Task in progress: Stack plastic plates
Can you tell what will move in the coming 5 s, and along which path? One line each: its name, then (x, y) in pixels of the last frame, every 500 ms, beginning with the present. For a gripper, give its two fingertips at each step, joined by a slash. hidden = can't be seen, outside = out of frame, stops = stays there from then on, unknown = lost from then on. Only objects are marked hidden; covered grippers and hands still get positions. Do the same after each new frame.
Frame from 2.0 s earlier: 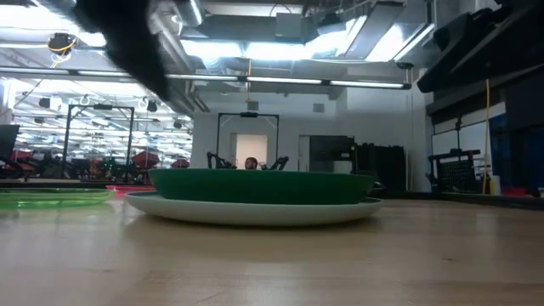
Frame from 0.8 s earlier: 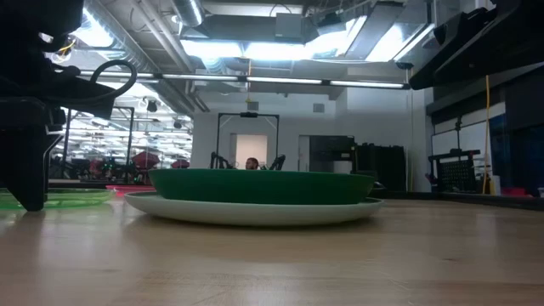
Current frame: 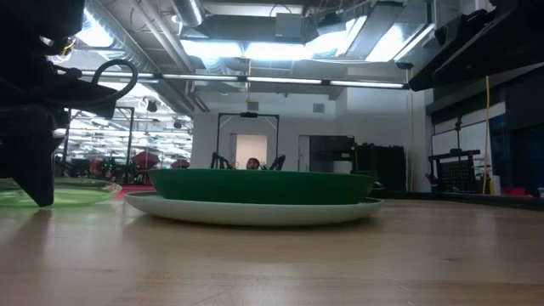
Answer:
translucent green plate: (54, 192) (61, 179) (118, 139) (201, 103) (245, 92) (255, 117) (266, 142) (275, 163) hidden hidden hidden
robot's left gripper: (46, 206)/(46, 206) (64, 175)/(64, 175) (123, 109)/(123, 109) (204, 53)/(204, 53) (250, 59)/(250, 59) (270, 81)/(270, 81) (268, 121)/(269, 121) (268, 148)/(269, 149) (232, 115)/(227, 109) outside outside
robot's right gripper: (433, 74)/(413, 80) (433, 74)/(413, 80) (433, 74)/(413, 80) (424, 73)/(407, 77) (424, 75)/(407, 78) (419, 77)/(403, 80) (426, 80)/(408, 84) (428, 83)/(410, 87) (428, 82)/(410, 87) (433, 83)/(413, 88) (433, 85)/(412, 87)

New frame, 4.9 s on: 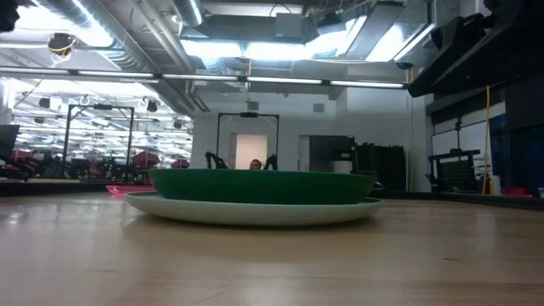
translucent orange plate: hidden hidden hidden hidden hidden hidden hidden (79, 58) (211, 96) (251, 119) hidden
robot's left gripper: outside outside outside outside outside outside outside (42, 70)/(42, 69) (187, 99)/(188, 99) (224, 117)/(224, 117) (230, 145)/(230, 145)

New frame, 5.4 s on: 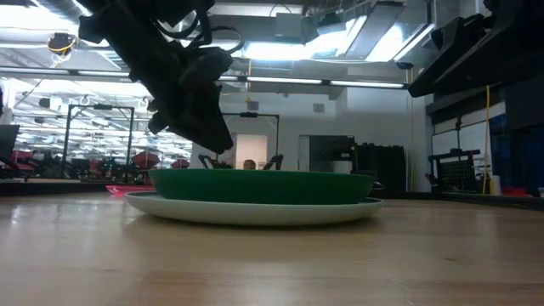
translucent pink plate: (141, 190) (141, 190) (141, 190) (141, 190) (141, 190) (140, 190) (156, 170) (188, 138) (224, 109) hidden hidden
robot's left gripper: (225, 151)/(231, 148) (218, 116)/(224, 108) (153, 136)/(155, 139) (141, 170)/(140, 178) (143, 188)/(141, 196) (140, 193)/(140, 194) (145, 176)/(145, 177) (177, 136)/(177, 136) (219, 104)/(219, 104) (232, 147)/(231, 148) (225, 126)/(220, 131)
robot's right gripper: (433, 84)/(412, 87) (432, 82)/(411, 86) (436, 83)/(414, 88) (403, 102)/(388, 102) (376, 120)/(367, 120) (383, 120)/(372, 123) (386, 122)/(375, 125) (387, 123)/(376, 126) (392, 123)/(379, 127) (398, 123)/(382, 129) (397, 124)/(382, 129)

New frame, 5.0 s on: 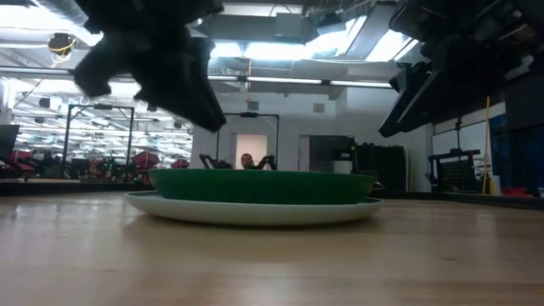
robot's left gripper: (225, 126)/(220, 131) (207, 91)/(202, 91) (187, 83)/(184, 80) (158, 91)/(156, 87) (149, 86)/(146, 81) (139, 69)/(134, 63) (137, 68)/(131, 62) (136, 67)/(129, 61) (139, 70)/(134, 65) stops
robot's right gripper: (397, 124)/(382, 129) (400, 71)/(385, 84) (409, 16)/(391, 35) (403, 23)/(388, 38) (436, 43)/(420, 57) (448, 72)/(447, 72) (467, 65)/(466, 65) (468, 59)/(468, 59) (446, 71)/(446, 71) stops

